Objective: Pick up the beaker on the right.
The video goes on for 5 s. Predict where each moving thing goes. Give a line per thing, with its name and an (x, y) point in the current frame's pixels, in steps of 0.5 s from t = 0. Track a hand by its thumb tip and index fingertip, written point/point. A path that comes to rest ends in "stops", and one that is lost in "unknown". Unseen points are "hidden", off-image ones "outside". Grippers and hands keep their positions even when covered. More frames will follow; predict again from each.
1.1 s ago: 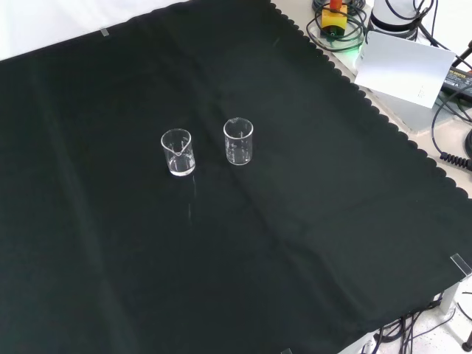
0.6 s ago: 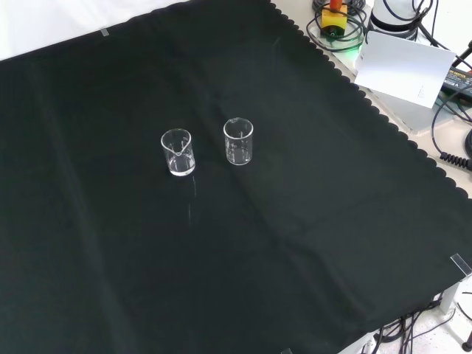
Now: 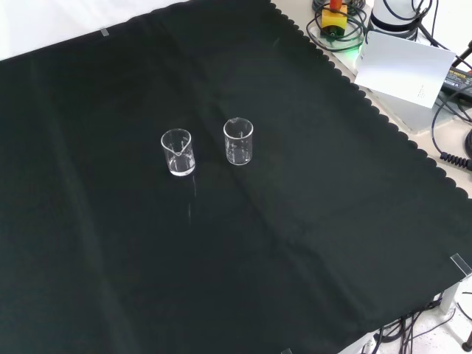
white robot hand: outside outside outside (198, 72)/(147, 63) (192, 90)/(141, 84) (191, 111)/(140, 111) (197, 122)/(146, 124) (201, 129)/(150, 133) (201, 135)/(149, 140) (199, 141)/(148, 146) (197, 145)/(146, 149)

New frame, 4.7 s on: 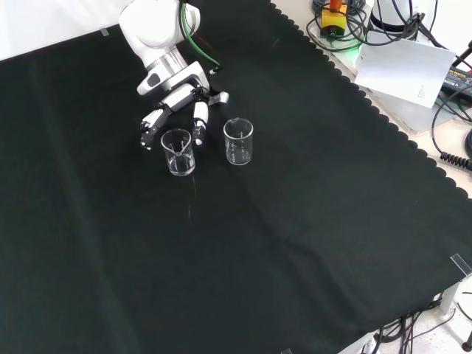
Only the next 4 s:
clear glass beaker: (178, 153) (178, 153) (177, 153) (177, 153) (176, 153) (174, 151) (172, 143) (169, 135) (168, 130)
white robot hand: (198, 143)/(147, 148) (197, 146)/(145, 151) (197, 149)/(144, 154) (198, 152)/(144, 155) (195, 155)/(144, 156) (192, 155)/(149, 158) (190, 147)/(147, 149) (188, 139)/(144, 140) (187, 134)/(143, 134)

